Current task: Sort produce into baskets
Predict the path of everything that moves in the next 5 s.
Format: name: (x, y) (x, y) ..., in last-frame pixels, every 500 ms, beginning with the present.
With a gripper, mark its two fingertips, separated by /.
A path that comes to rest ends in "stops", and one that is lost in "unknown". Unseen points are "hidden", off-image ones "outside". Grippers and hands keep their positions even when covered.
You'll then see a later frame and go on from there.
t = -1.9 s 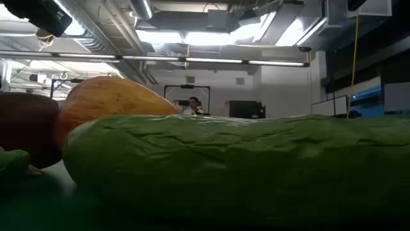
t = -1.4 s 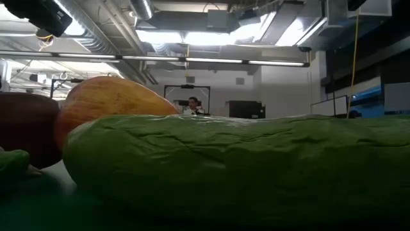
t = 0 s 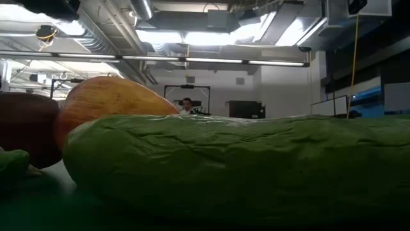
robot's left gripper: (80, 17)/(78, 16) (83, 13)/(81, 12) outside (132, 3)/(131, 1) (151, 42)/(151, 41) (157, 39)/(156, 31) (166, 44)/(163, 28) (150, 56)/(147, 43) (92, 55)/(89, 32) (65, 13)/outside (104, 56)/(83, 43)
robot's right gripper: outside outside outside outside (352, 8)/(350, 11) (343, 6)/(338, 12) (339, 7)/(330, 20) (310, 42)/(307, 52) (303, 58)/(302, 66) (300, 68)/(299, 74) (293, 34)/(286, 44)

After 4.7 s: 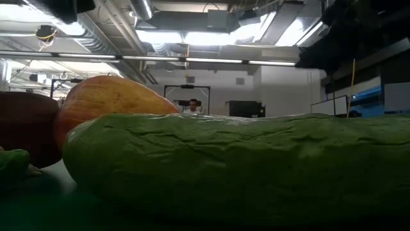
dark red round fruit: (23, 131) (23, 131) (23, 131) (23, 131) (23, 131) (23, 131) (23, 131) (23, 131) (24, 132) (35, 132) (93, 88)
robot's left gripper: (69, 25)/(58, 11) (139, 41)/(111, 19) (110, 31)/outside (57, 89)/(34, 79) (37, 95)/(9, 75) (44, 100)/(23, 90) (37, 101)/(19, 87) (22, 133)/(4, 125) (19, 133)/(3, 124) (58, 125)/(52, 120) (109, 74)/(114, 64)
robot's right gripper: (300, 51)/(296, 61) (290, 30)/(282, 40) (297, 44)/(288, 53) (298, 44)/(288, 54) (301, 49)/(291, 58) (303, 52)/(293, 61) (303, 53)/(293, 61) (304, 53)/(294, 62) (304, 53)/(294, 62) (307, 57)/(297, 66) (305, 58)/(295, 66)

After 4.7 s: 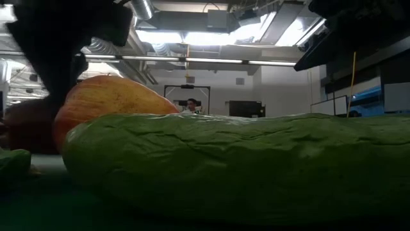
dark red round fruit: (40, 126) (129, 62) (148, 68) (168, 74) (176, 95) (176, 109) (177, 103) (177, 97) (178, 104) hidden hidden
robot's left gripper: (72, 114)/(69, 108) (130, 58)/(137, 50) (160, 57)/(170, 55) (172, 59)/(181, 57) (170, 97)/(178, 97) (170, 105)/(178, 106) (172, 99)/(179, 100) (174, 89)/(182, 90) (174, 100)/(181, 101) (172, 112)/(178, 113) (172, 111)/(179, 114)

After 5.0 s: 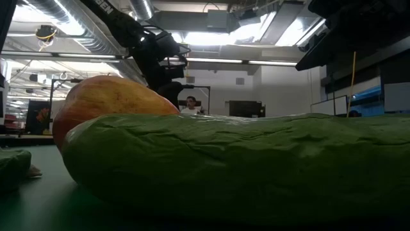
red-yellow apple: (117, 126) (117, 126) (117, 126) (117, 126) (117, 126) (118, 126) (120, 125) (122, 125) (123, 125) stops
robot's left gripper: (172, 111)/(179, 114) (174, 62)/(173, 52) (122, 61)/(102, 27) (89, 96)/(57, 62) (80, 113)/(42, 86) (82, 125)/(50, 105) (90, 121)/(65, 100) (78, 122)/(58, 97) (72, 134)/(54, 111) (81, 134)/(69, 114) (77, 131)/(68, 118)
robot's right gripper: (309, 55)/(298, 65) (309, 55)/(298, 65) (308, 55)/(298, 65) (309, 55)/(298, 65) (309, 55)/(298, 65) (310, 56)/(299, 66) (311, 58)/(300, 67) (311, 58)/(300, 68) (312, 59)/(301, 69) (314, 61)/(302, 70) (314, 62)/(303, 71)

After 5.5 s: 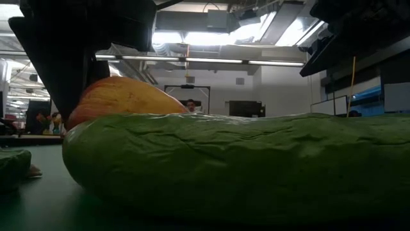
red-yellow apple: (127, 125) (141, 125) (164, 68) (170, 81) (177, 94) (183, 107) hidden hidden hidden hidden hidden
robot's left gripper: (75, 126)/(73, 123) (86, 121)/(86, 121) (131, 48)/(131, 48) (164, 66)/(164, 66) (170, 81)/(170, 81) (172, 102)/(172, 102) (172, 113)/(172, 113) (172, 112)/(175, 113) (175, 98)/(177, 98) (218, 59)/(222, 51) (229, 107)/(243, 103)

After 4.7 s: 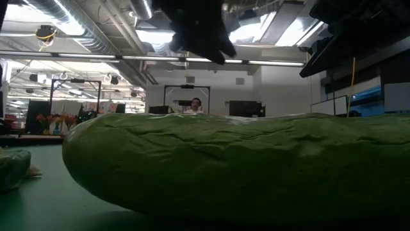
long purple eggplant: hidden hidden hidden hidden hidden hidden hidden (211, 91) (176, 80) (170, 104) hidden
robot's left gripper: (226, 64)/(236, 57) (228, 120)/(243, 116) (231, 130)/(248, 126) (240, 144)/(259, 142) (241, 151)/(258, 148) (242, 145)/(250, 143) (241, 136)/(248, 135) (224, 72)/(227, 71) (173, 69)/(173, 70) (173, 97)/(173, 98) (167, 113)/(167, 114)

